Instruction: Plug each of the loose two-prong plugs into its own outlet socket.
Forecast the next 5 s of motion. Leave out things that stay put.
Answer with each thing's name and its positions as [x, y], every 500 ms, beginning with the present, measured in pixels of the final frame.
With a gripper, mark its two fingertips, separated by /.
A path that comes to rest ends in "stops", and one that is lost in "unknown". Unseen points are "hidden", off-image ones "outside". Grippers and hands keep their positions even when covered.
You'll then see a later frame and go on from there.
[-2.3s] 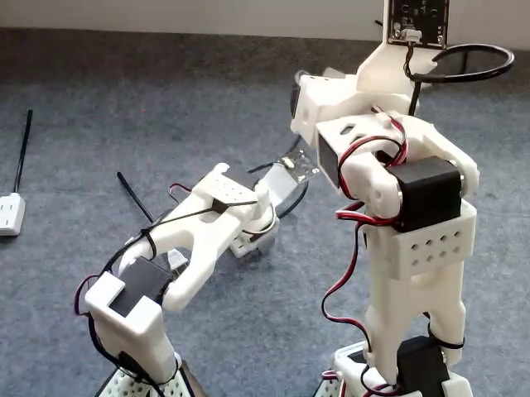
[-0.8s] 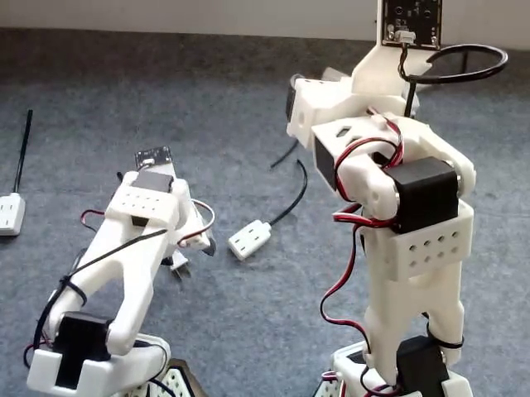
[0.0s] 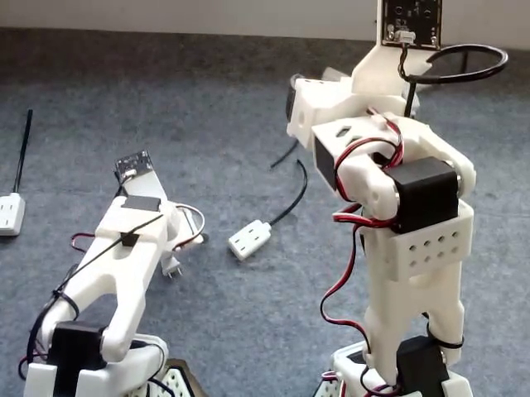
white two-prong plug with black cord: [150, 227] [113, 234] [81, 240] [75, 239] [75, 237] [82, 232] [97, 224] [112, 221] [109, 223] [108, 223] [102, 225]
left gripper: [160, 255]/[205, 238] [101, 256]/[137, 238] [53, 256]/[81, 237] [54, 256]/[81, 236] [71, 265]/[101, 248] [84, 261]/[116, 243] [104, 253]/[136, 234] [117, 249]/[149, 229] [113, 254]/[148, 234] [99, 274]/[138, 247] [78, 278]/[116, 255]

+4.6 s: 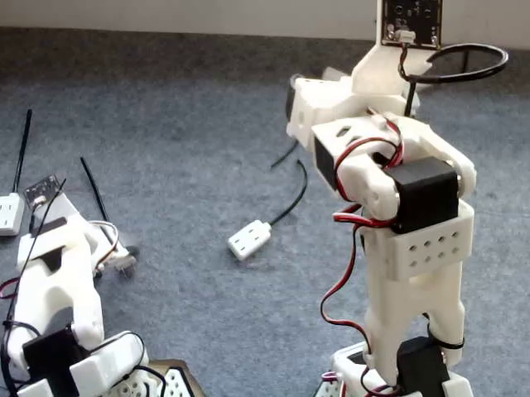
white two-prong plug with black cord: [108, 223] [101, 226] [100, 226] [100, 226] [101, 226] [98, 229] [100, 230] [101, 231] [102, 234] [98, 237] [97, 237]
left gripper: [96, 279]/[136, 251] [74, 278]/[111, 256] [70, 277]/[108, 256] [70, 268]/[109, 258] [95, 269]/[134, 275] [112, 263]/[149, 271] [115, 254]/[154, 256] [112, 254]/[156, 256] [92, 263]/[136, 263] [70, 270]/[110, 266] [67, 266]/[102, 263]

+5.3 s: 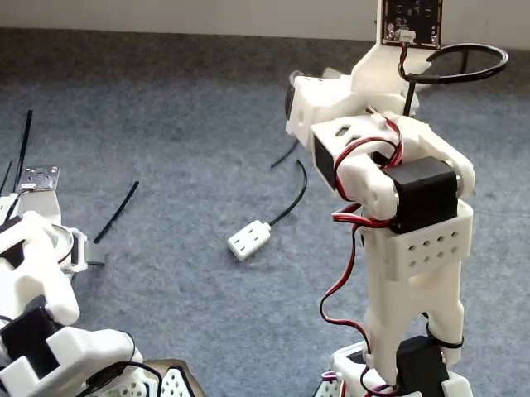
white two-prong plug with black cord: [96, 237] [95, 251] [95, 252] [94, 252] [97, 257] [94, 257] [96, 257] [95, 256] [93, 259] [92, 254] [86, 242]
left gripper: [66, 266]/[104, 265] [70, 286]/[118, 310] [66, 290]/[107, 312] [65, 294]/[106, 317] [75, 300]/[106, 317] [72, 299]/[96, 314] [74, 294]/[110, 317] [77, 299]/[116, 323] [75, 299]/[108, 319] [76, 300]/[98, 316] [70, 293]/[86, 305]

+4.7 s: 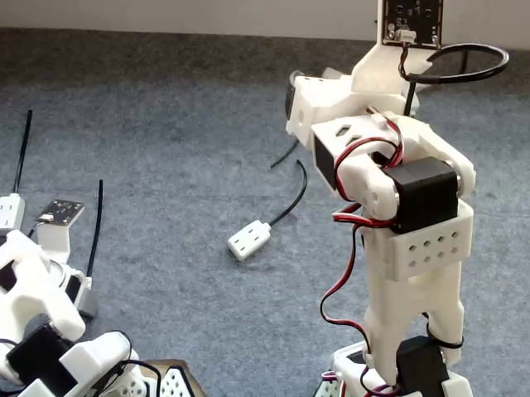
white two-prong plug with black cord: [91, 251] [86, 239] [94, 237] [93, 237] [93, 237] [89, 243] [97, 243] [98, 242] [97, 241] [96, 237] [95, 234]
left gripper: [76, 300]/[94, 315] [71, 288]/[88, 300] [83, 281]/[104, 292] [82, 281]/[107, 297] [84, 280]/[110, 290] [84, 284]/[107, 290] [90, 282]/[105, 287] [90, 281]/[104, 286] [89, 280]/[104, 285] [87, 278]/[101, 283] [85, 277]/[98, 282]

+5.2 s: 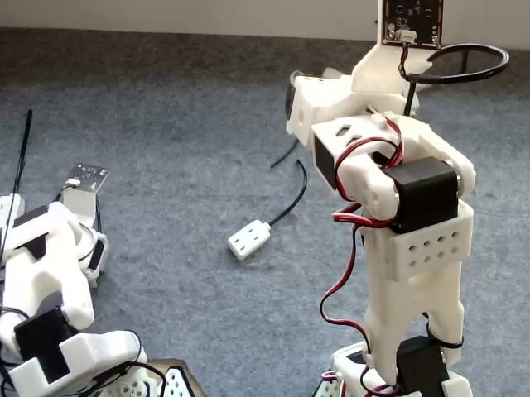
white two-prong plug with black cord: [94, 233] [94, 236] [96, 236] [118, 181] [181, 66] [174, 73] [168, 80] [157, 95] [144, 117] stops
left gripper: [84, 277]/[97, 282] [84, 279]/[97, 284] [84, 279]/[98, 284] [103, 227]/[116, 231] [171, 131]/[185, 133] [191, 130]/[207, 130] [211, 129]/[228, 128] [206, 127]/[217, 123] [184, 125]/[186, 116] [178, 121]/[178, 112] [176, 117]/[177, 108]
right gripper: [339, 101]/[355, 101] [339, 101]/[355, 101] [339, 101]/[355, 101] [344, 99]/[360, 99] [355, 94]/[372, 96] [361, 94]/[378, 96] [368, 93]/[384, 96] [343, 105]/[359, 107] [297, 126]/[313, 125] [271, 138]/[288, 136] [251, 148]/[267, 144]

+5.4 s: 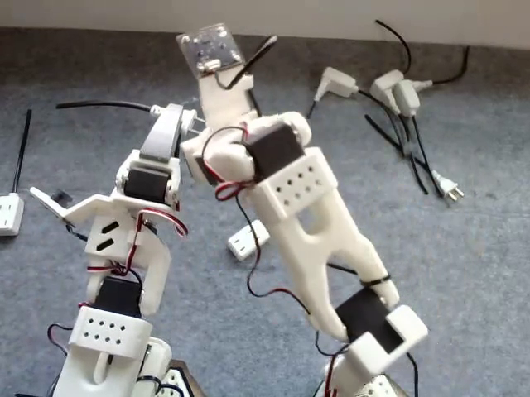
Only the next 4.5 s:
white two-prong plug with black cord: [139, 113] [132, 135] [135, 145] [143, 151] [152, 157] [139, 165] [122, 172] [155, 151] [191, 177] [191, 188]
left gripper: [175, 114]/[176, 105] [170, 113]/[168, 104] [172, 115]/[170, 106] [182, 116]/[180, 108] [193, 118]/[191, 110] [188, 121]/[186, 113] [178, 125]/[176, 117] [207, 171]/[217, 163] [224, 208]/[233, 199] [222, 221]/[231, 211]
right gripper: [235, 156]/[251, 151] [230, 146]/[246, 140] [231, 143]/[246, 136] [238, 131]/[254, 125] [247, 118]/[262, 113] [283, 83]/[299, 81] [327, 44]/[343, 44] stops

